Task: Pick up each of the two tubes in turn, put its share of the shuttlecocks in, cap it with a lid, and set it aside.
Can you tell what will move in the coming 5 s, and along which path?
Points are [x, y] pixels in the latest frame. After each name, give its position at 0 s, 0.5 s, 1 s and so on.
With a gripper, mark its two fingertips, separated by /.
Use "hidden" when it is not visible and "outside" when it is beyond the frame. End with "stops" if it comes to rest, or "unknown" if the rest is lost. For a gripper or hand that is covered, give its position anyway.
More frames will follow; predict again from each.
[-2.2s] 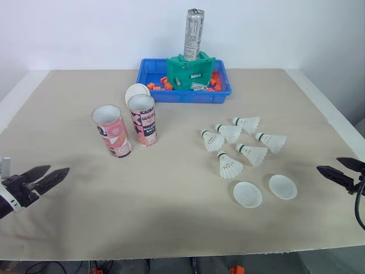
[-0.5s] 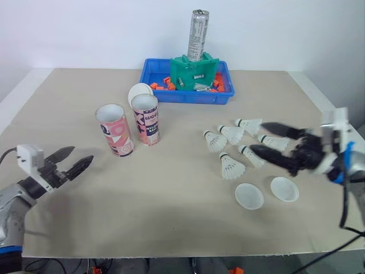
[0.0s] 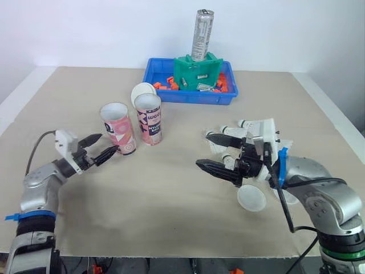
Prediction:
pink patterned tube: [119, 129] [122, 126] [123, 126] [115, 126] [117, 148] [131, 169] [133, 171] [134, 173] stops
white shuttlecock: [232, 167] [232, 167] [232, 167] [232, 167] [232, 167] [232, 167] [232, 167] [232, 167] [230, 164] [221, 160] [191, 158]
white shuttlecock: [217, 142] [217, 142] [217, 142] [217, 142] [217, 142] [217, 142] [217, 142] [217, 142] [215, 143] [211, 143] [206, 142]
left gripper: [102, 134]/[119, 146] [119, 131]/[136, 143] [121, 129]/[142, 140] [116, 128]/[133, 138] [123, 154]/[126, 170] [130, 171]/[128, 191] [130, 172]/[128, 192] [130, 175]/[128, 195] stops
right gripper: [196, 163]/[206, 136] [191, 164]/[201, 136] [189, 167]/[199, 140] [192, 170]/[203, 144] [218, 191]/[230, 163] [212, 199]/[230, 179] [209, 188]/[229, 172] [212, 181]/[233, 170] [219, 175]/[233, 168] [222, 171]/[226, 169] [202, 170]/[205, 166]

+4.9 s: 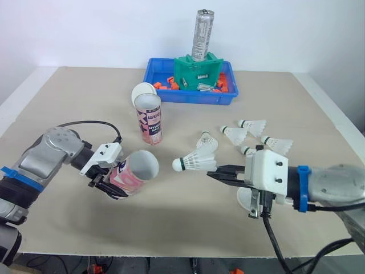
white shuttlecock: [196, 160] [172, 148] [148, 163] [142, 170] [141, 172] [141, 172] [140, 173] [140, 173] [141, 172] [141, 171] hidden
white shuttlecock: [206, 142] [206, 142] hidden hidden [207, 141] [214, 140] [213, 137] [200, 142] [182, 153] [163, 158] [144, 169]
right gripper: [206, 174]/[210, 170] [185, 157]/[187, 152] [172, 169]/[167, 154] [182, 169]/[183, 140] [193, 161]/[209, 144] [196, 154]/[211, 143] [202, 146]/[210, 140] [201, 151]/[205, 146] [192, 164]/[197, 156] [180, 163]/[181, 152] [182, 167]/[177, 139]

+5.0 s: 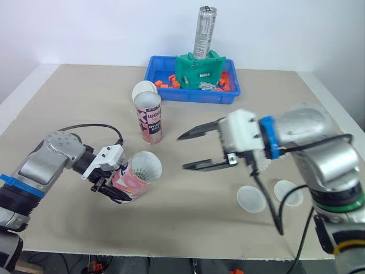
pink patterned tube: [136, 177] [136, 178] [137, 178] [137, 178] [139, 178] [139, 176] [140, 176] [141, 177] stops
white shuttlecock: [255, 155] [255, 155] [255, 155] [255, 155] [252, 152] [202, 149] [168, 159] [150, 167] stops
left gripper: [133, 180]/[132, 200] [133, 181]/[132, 201] [135, 181]/[133, 201] [135, 181]/[133, 201] [136, 181]/[135, 201] [136, 179]/[135, 199] [137, 179]/[135, 199] [138, 179]/[136, 199] [139, 180]/[137, 200] stops
right gripper: [182, 167]/[177, 139] [265, 165]/[280, 151] [255, 169]/[269, 158] [249, 162]/[262, 157] [251, 162]/[258, 159] [207, 159]/[213, 153] [182, 169]/[178, 151] [169, 172]/[161, 152] [168, 160]/[167, 155] [170, 155]/[169, 150] [172, 149]/[171, 145]

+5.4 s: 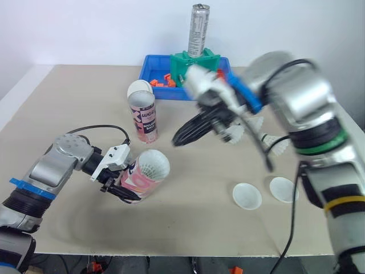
pink patterned tube: [144, 176] [162, 174] [179, 171] [190, 170] [192, 172] [188, 175] [188, 175] [190, 175] [190, 175] [187, 174] [186, 173]
white shuttlecock: [152, 167] [166, 165] [181, 163] [190, 162] [193, 163] [190, 164] [190, 165] hidden hidden hidden hidden
translucent white lid: [249, 196] [249, 195] [248, 195] [248, 194] [248, 195] [232, 144] [203, 154] [194, 163] [193, 164] [189, 161] [188, 161]
left gripper: [142, 179]/[141, 199] [162, 176]/[162, 196] [181, 174]/[183, 193] [193, 173]/[196, 191] [194, 175]/[197, 194] [191, 178]/[191, 197] stops
right gripper: [174, 145]/[172, 140] [202, 163]/[200, 153] [231, 182]/[228, 165] [248, 188]/[245, 178] [243, 184]/[242, 180] [227, 130]/[227, 125] [196, 139]/[195, 135] [188, 150]/[186, 146] [188, 152]/[186, 148] [181, 143]/[169, 121] [188, 143]/[177, 120]

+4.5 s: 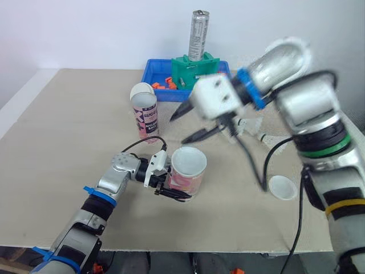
pink patterned tube: [187, 174] [186, 173] [186, 173] [185, 172] [185, 172] [187, 172] [188, 173] [222, 144] [264, 107] [340, 126] [339, 133]
translucent white lid: [189, 161] [188, 161] [187, 161] [186, 160] [187, 159] [188, 160] [190, 160] [230, 127] [278, 86] [359, 103] [358, 113]
left gripper: [191, 177]/[192, 197] [191, 177]/[191, 197] [190, 177]/[191, 197] [190, 173]/[191, 197] [184, 165]/[183, 196] [165, 158]/[165, 189] [146, 151]/[147, 183] [168, 139]/[169, 173] [200, 124]/[200, 161] [220, 127]/[222, 157] [225, 122]/[229, 153]
right gripper: [181, 143]/[169, 121] [188, 143]/[177, 120] [195, 143]/[184, 119] [207, 153]/[199, 125] [213, 172]/[211, 139] [198, 183]/[200, 153] [183, 194]/[188, 167] [209, 162]/[217, 142] [245, 119]/[255, 107] [324, 128]/[338, 122] [316, 146]/[336, 145]

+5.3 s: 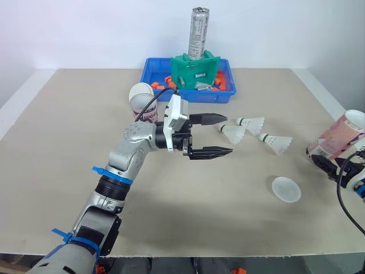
pink tube with navy lettering: [146, 119] [146, 119] [146, 119] [148, 118] [149, 117] [151, 115] [148, 115] [141, 141] [137, 161] [140, 164] [145, 163]
white shuttlecock: [233, 134] [233, 134] [233, 134] [233, 134] [233, 134] [233, 134] [233, 134] [234, 133] [234, 132] [217, 134] [184, 138]
left gripper: [228, 119]/[233, 150] [195, 130]/[205, 154] [147, 139]/[163, 156] [139, 135]/[157, 148] [143, 127]/[161, 138] [146, 119]/[165, 127] [147, 118]/[160, 131] [140, 144]/[144, 160] [134, 165]/[133, 183] [138, 167]/[136, 185] [143, 167]/[141, 185]
right gripper: [311, 156]/[335, 159] [322, 174]/[346, 171] [248, 165]/[267, 151] [226, 162]/[245, 146] [223, 163]/[241, 147] [219, 163]/[238, 147] [228, 154]/[250, 142] [225, 146]/[245, 138] [223, 140]/[236, 136] [213, 142]/[219, 139] [186, 150]/[192, 144]

